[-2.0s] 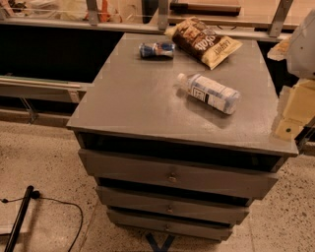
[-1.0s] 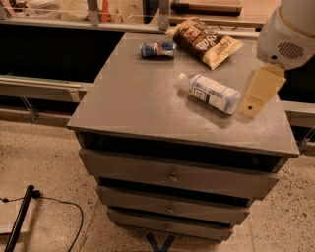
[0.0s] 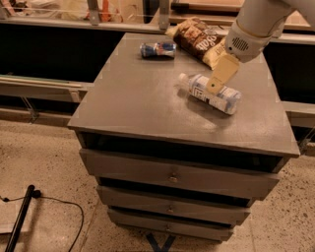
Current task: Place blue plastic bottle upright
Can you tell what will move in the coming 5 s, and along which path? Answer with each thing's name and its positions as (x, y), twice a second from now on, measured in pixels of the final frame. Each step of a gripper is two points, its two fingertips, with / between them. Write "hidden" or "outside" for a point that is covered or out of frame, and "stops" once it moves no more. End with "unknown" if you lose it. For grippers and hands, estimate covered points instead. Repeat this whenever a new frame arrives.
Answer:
clear plastic bottle with white label: (209, 93) (209, 93) (209, 93) (209, 93) (209, 93) (209, 93) (209, 93) (209, 93) (209, 93) (208, 90) (205, 71)
robot gripper with yellow fingers: (208, 94)/(230, 48) (202, 94)/(227, 50) (197, 95)/(224, 53) (193, 95)/(221, 55) (191, 97)/(220, 58) (188, 102)/(215, 65) (188, 107)/(212, 71) (188, 107)/(209, 74) (190, 104)/(205, 79) (191, 96)/(202, 79) (187, 75)/(197, 59)

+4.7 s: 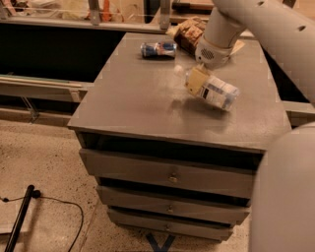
clear plastic bottle with white label: (208, 87) (204, 62) (202, 54) (199, 54) (197, 54) (187, 54) (181, 50) (177, 46) (171, 50) (167, 56) (166, 61)
robot gripper with yellow fingers: (190, 92)/(200, 75) (186, 66)/(195, 51) (184, 58)/(191, 44) (183, 59)/(188, 44) (180, 59)/(185, 45) (171, 57)/(177, 43) (166, 51)/(175, 39) (161, 47)/(175, 36) (155, 50)/(171, 40) (152, 56)/(167, 46) (151, 61)/(166, 50)

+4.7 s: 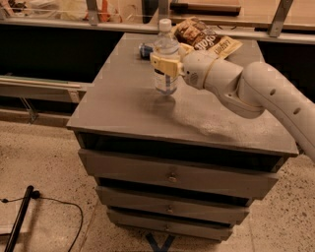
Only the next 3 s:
clear plastic bottle with white label: (166, 59) (166, 62) (166, 65) (165, 67) stops
robot gripper with yellow fingers: (151, 59)/(166, 48) (151, 62)/(167, 51) (151, 65)/(167, 54) (149, 72)/(172, 55) (143, 86)/(186, 50) (151, 91)/(195, 56) (163, 103)/(208, 71)

